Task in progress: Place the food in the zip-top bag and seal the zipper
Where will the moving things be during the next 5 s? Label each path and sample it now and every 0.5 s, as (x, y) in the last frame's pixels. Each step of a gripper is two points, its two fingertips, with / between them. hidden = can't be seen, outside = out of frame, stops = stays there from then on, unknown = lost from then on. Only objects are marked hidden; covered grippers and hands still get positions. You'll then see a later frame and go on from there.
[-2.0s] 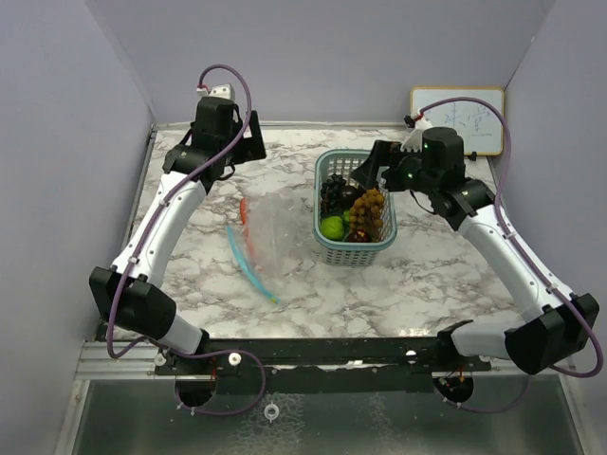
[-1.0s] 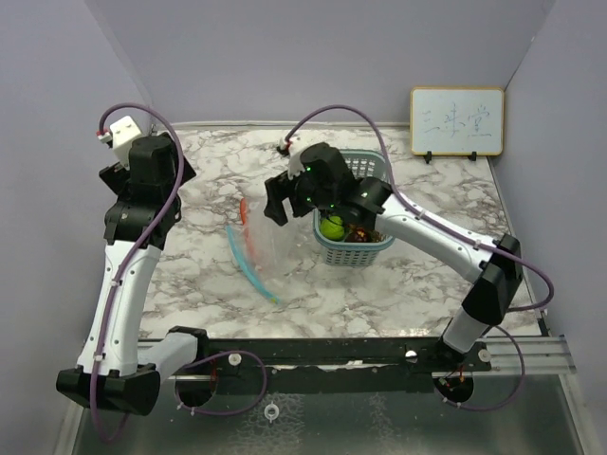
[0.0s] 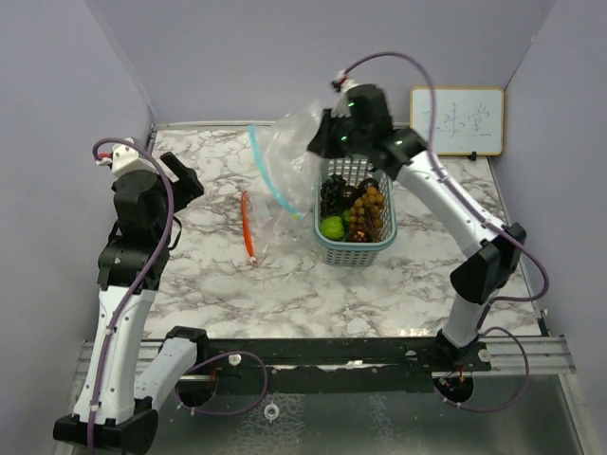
clear bag with blue zipper: (286, 159) (281, 150) (292, 156) (297, 153) (295, 150) (298, 147) (298, 149) (290, 153) (237, 134) (251, 161) (261, 175)
robot's left gripper: (163, 185)/(192, 170) (229, 148)/(245, 147) (245, 146)/(254, 147) (245, 151)/(255, 152) (244, 157)/(254, 159) (247, 154)/(256, 154) (255, 151)/(262, 151) (275, 154)/(275, 154) (219, 130)/(219, 130) (234, 155)/(234, 155) (244, 158)/(244, 158)
robot's right gripper: (305, 150)/(306, 150) (307, 134)/(307, 135) (312, 136)/(311, 136) (315, 134)/(315, 134) (320, 129)/(319, 130) (322, 129)/(322, 129) (321, 132)/(321, 132) (313, 135)/(312, 136) (321, 131)/(337, 126) (269, 159)/(286, 146) (250, 168)/(265, 156)

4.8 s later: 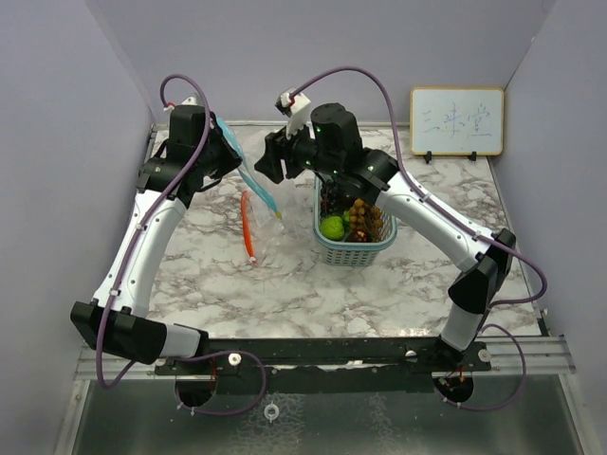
clear bag with blue zipper: (259, 175) (263, 174) (267, 175) (267, 177) (263, 166) (266, 170) (275, 183) (277, 180) (274, 178) (255, 186) (242, 193)
robot's left gripper: (241, 157)/(241, 157) (246, 156)/(246, 156) (250, 163)/(250, 163) (259, 162)/(259, 162) (226, 157)/(226, 157) (217, 166)/(220, 165) (245, 193)/(259, 186) (242, 194)/(262, 181) (256, 193)/(256, 193) (232, 186)/(232, 186) (221, 195)/(221, 195)
robot's right gripper: (255, 166)/(270, 154) (246, 173)/(259, 163) (269, 158)/(272, 157) (273, 160)/(281, 156) (306, 137)/(308, 136) (290, 157)/(291, 156) (280, 163)/(281, 163) (280, 157)/(281, 157) (280, 154)/(281, 154) (291, 162)/(319, 155) (336, 167)/(365, 163)

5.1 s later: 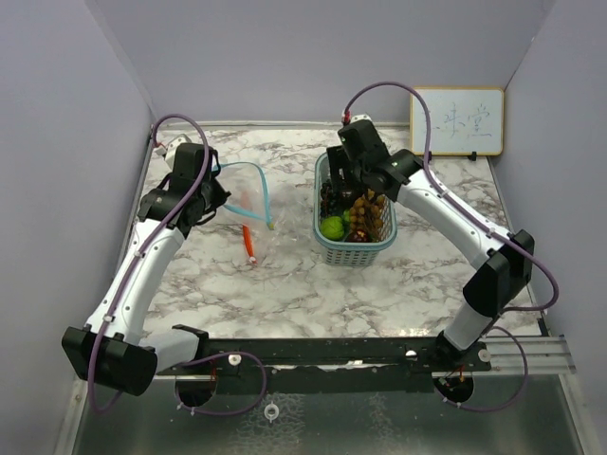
clear bag with blue zipper: (242, 194) (244, 191) (246, 190) (246, 189) (257, 187) (271, 190) (273, 193) (272, 196) (275, 190) (271, 178) (273, 179)
brown longan bunch: (367, 212) (367, 212) (369, 215) (368, 203) (348, 162) (307, 156) (299, 169) (301, 185) (292, 190) (283, 180) (280, 175)
robot's left gripper: (221, 194)/(221, 194) (223, 189)/(223, 189) (226, 188)/(226, 188) (227, 186)/(227, 186) (238, 186)/(238, 186) (255, 188)/(255, 188) (264, 188)/(264, 188) (271, 177)/(271, 177) (279, 170)/(279, 170) (280, 173)/(280, 173) (277, 179)/(277, 179)
robot's right gripper: (338, 181)/(366, 175) (351, 213)/(380, 207) (358, 225)/(384, 220) (372, 210)/(374, 210) (357, 167)/(360, 166) (307, 168)/(309, 167) (290, 182)/(292, 181) (308, 198)/(310, 196) (295, 203)/(297, 201) (287, 187)/(289, 185) (280, 187)/(301, 173)

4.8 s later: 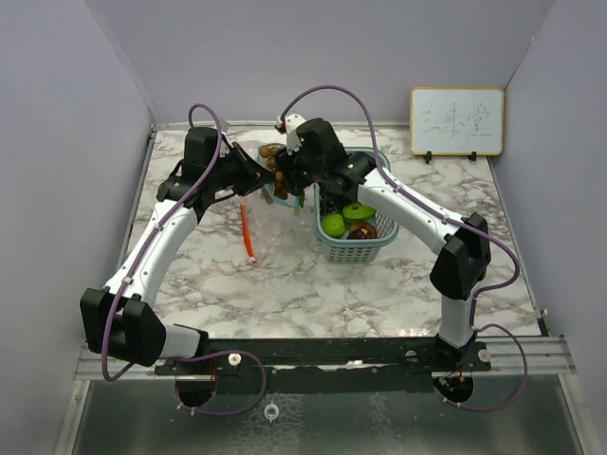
clear bag with blue zipper: (272, 178) (273, 181) (274, 183) (275, 185) (276, 185) (277, 185) (279, 183) (281, 181) (277, 174) (271, 165) (268, 166)
brown longan bunch: (279, 173) (282, 179) (286, 184) (289, 189) (291, 189) (292, 189) (293, 187) (292, 185) (286, 179) (278, 170) (271, 171)
robot's left gripper: (277, 176)/(277, 176) (279, 179)/(279, 179) (280, 171)/(280, 171) (283, 167)/(283, 167) (285, 163)/(285, 163) (285, 163)/(285, 163) (285, 162)/(285, 162) (286, 159)/(286, 159) (286, 168)/(286, 168) (247, 170)/(247, 170) (248, 187)/(248, 187)
robot's right gripper: (279, 181)/(291, 173) (293, 173)/(317, 159) (309, 190)/(324, 183) (306, 184)/(319, 178) (315, 181)/(327, 176) (317, 168)/(326, 163) (315, 173)/(322, 170) (314, 179)/(319, 177) (311, 177)/(312, 176) (304, 148)/(305, 147) (280, 153)/(281, 152)

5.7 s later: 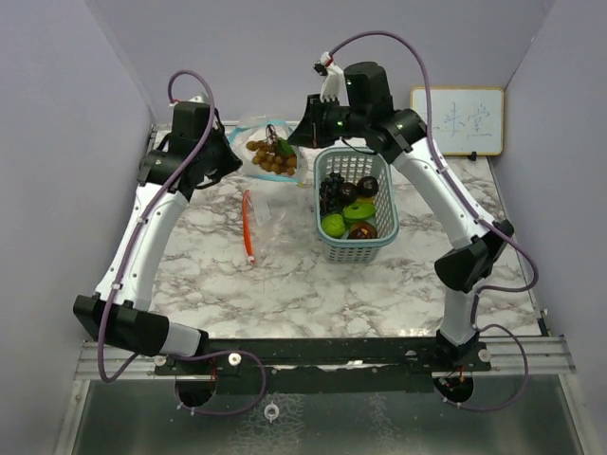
clear bag with blue zipper: (268, 151) (273, 178) (270, 192) (266, 193) (270, 193) (271, 194) (273, 195) (276, 198) stops
clear bag with orange zipper: (273, 227) (240, 245) (195, 269) (186, 274) stops
brown longan bunch: (272, 155) (277, 183) (272, 196) (261, 203) (265, 205) stops
dark grape bunch: (331, 193) (331, 193) (331, 193) (331, 193) (331, 193) (333, 191) (337, 163) (301, 176) (281, 201) (276, 210) (276, 210)
robot's left gripper: (242, 163)/(242, 163) (241, 173)/(241, 173) (246, 194)/(246, 194) (250, 178)/(250, 178) (257, 179)/(257, 179) (259, 179)/(259, 179) (260, 185)/(260, 185) (266, 184)/(266, 184) (269, 185)/(269, 185) stops
robot's right gripper: (288, 142)/(289, 142) (297, 178)/(298, 177) (302, 150)/(326, 142) (326, 168)/(351, 164) (324, 182)/(345, 180) (331, 185)/(334, 185) (333, 148)/(337, 147) (290, 161)/(293, 159) (277, 184)/(291, 172) (315, 162)/(337, 154) (334, 196)/(356, 192)

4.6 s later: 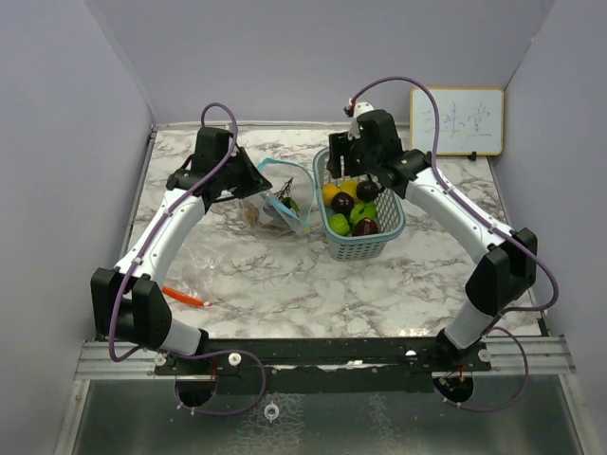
dark round plum: (342, 203) (342, 203) (341, 190) (320, 175) (293, 188) (295, 201) stops
dark round plum: (367, 191) (367, 191) (367, 191) (367, 192) (367, 192) (367, 192) (365, 188) (358, 173) (350, 157) (322, 165) (294, 188)
robot's right gripper: (328, 166)/(350, 161) (333, 203)/(355, 199) (339, 205)/(352, 202) (315, 165)/(329, 160) (290, 187)/(313, 179) (326, 170)/(359, 164) (348, 192)/(378, 188) (363, 203)/(376, 201) (351, 169)/(369, 166) (292, 181)/(304, 174) (282, 195)/(303, 185)

